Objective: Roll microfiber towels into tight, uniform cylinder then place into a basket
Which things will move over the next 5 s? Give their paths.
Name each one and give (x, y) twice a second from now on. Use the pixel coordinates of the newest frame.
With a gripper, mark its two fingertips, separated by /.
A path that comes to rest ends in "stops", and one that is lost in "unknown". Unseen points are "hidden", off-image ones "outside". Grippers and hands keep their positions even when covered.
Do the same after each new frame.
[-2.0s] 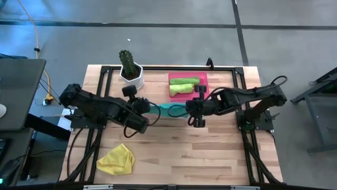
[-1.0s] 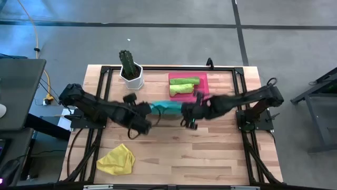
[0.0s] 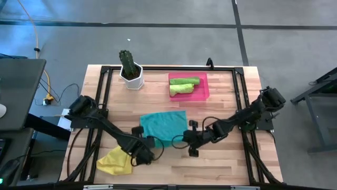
teal microfiber towel: (165, 129) (165, 126) (164, 124) (164, 124) (164, 123) (164, 122) (164, 122) (164, 122) (164, 122) (165, 122) (166, 120)
robot's left gripper: (145, 146)/(145, 146) (144, 128)/(144, 128) (144, 122)/(144, 122) (144, 124)/(144, 124) (145, 119)/(145, 119) (146, 115)/(146, 115) (145, 117)/(145, 117) (145, 116)/(145, 116) (145, 116)/(146, 116) (142, 112)/(143, 115) (145, 121)/(145, 125)
robot's right gripper: (182, 140)/(182, 140) (183, 123)/(183, 123) (182, 119)/(182, 119) (182, 120)/(182, 120) (181, 118)/(181, 118) (183, 114)/(183, 114) (183, 115)/(184, 111) (178, 122)/(180, 118) (182, 123)/(184, 119) stops

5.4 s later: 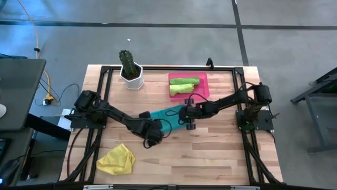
robot's left gripper: (153, 125)/(154, 129) (147, 123)/(148, 126) (151, 112)/(152, 116) (159, 129)/(161, 133) (163, 132)/(165, 136) (171, 140)/(172, 144) (169, 145)/(170, 151) (166, 151)/(167, 157) stops
robot's right gripper: (183, 117)/(183, 112) (183, 131)/(184, 127) (177, 140)/(177, 135) (184, 128)/(183, 123) (185, 130)/(185, 125) (181, 135)/(182, 131) (172, 135)/(173, 131) (175, 126)/(174, 121) (171, 126)/(169, 121) (168, 124)/(167, 120) (172, 125)/(174, 122)

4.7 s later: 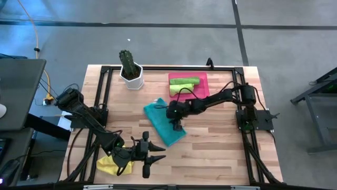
teal microfiber towel: (165, 122) (167, 127) stops
robot's left gripper: (166, 151)/(167, 156) (166, 151)/(166, 157) (162, 151)/(162, 156) (156, 143)/(155, 148) (160, 144)/(158, 147) (163, 146)/(161, 150) stops
robot's right gripper: (170, 123)/(170, 118) (171, 129)/(173, 125) (184, 133)/(184, 128) (192, 139)/(192, 134) (186, 144)/(184, 139) (185, 145)/(184, 140) (185, 147)/(183, 142) (185, 149)/(182, 145) (184, 149)/(182, 146) (183, 149)/(183, 148) (181, 146)/(181, 146)

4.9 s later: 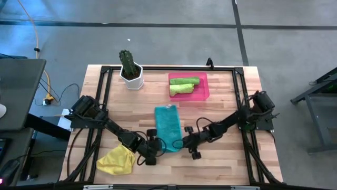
robot's right gripper: (182, 147)/(182, 147) (180, 143)/(180, 143) (180, 138)/(180, 138) (180, 137)/(180, 137) (180, 137)/(180, 137) (182, 143)/(182, 139) (179, 147)/(178, 142) (180, 143)/(179, 137) (181, 142)/(180, 136) (181, 139)/(181, 138) (180, 141)/(180, 141)

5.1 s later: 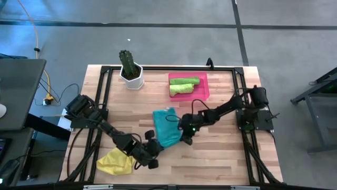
robot's left gripper: (165, 148)/(165, 149) (166, 145)/(166, 146) (167, 139)/(167, 139) (166, 138)/(166, 138) (161, 136)/(161, 137) stops
robot's right gripper: (180, 140)/(180, 140) (179, 136)/(179, 136) (179, 135)/(179, 135) (179, 135)/(179, 135) (178, 134)/(178, 134) (177, 134)/(177, 132) (176, 139)/(174, 135) (176, 134)/(175, 130) (178, 135)/(176, 129) (178, 136)/(177, 131) (178, 135)/(178, 132)

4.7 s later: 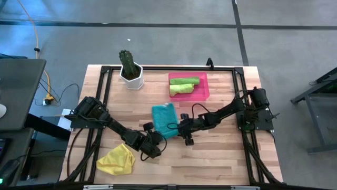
teal microfiber towel: (165, 121) (165, 121) (165, 121) (166, 121) (166, 121) (166, 122) (167, 123) (170, 125) (173, 124) (174, 122) (174, 121)
robot's left gripper: (161, 137)/(161, 138) (161, 137)/(161, 138) (161, 137)/(161, 137) (162, 136)/(162, 136) (163, 138)/(163, 139) (163, 139)/(164, 139) (164, 139)/(164, 140) (170, 143)/(170, 144) (170, 142)/(170, 143) (168, 138)/(168, 139) (170, 130)/(170, 130)
robot's right gripper: (178, 136)/(177, 131) (178, 135)/(178, 131) (181, 136)/(179, 129) (178, 137)/(176, 130) (177, 138)/(174, 131) (178, 135)/(176, 128) (180, 135)/(179, 132) (182, 139)/(182, 139) (181, 135)/(181, 135) stops

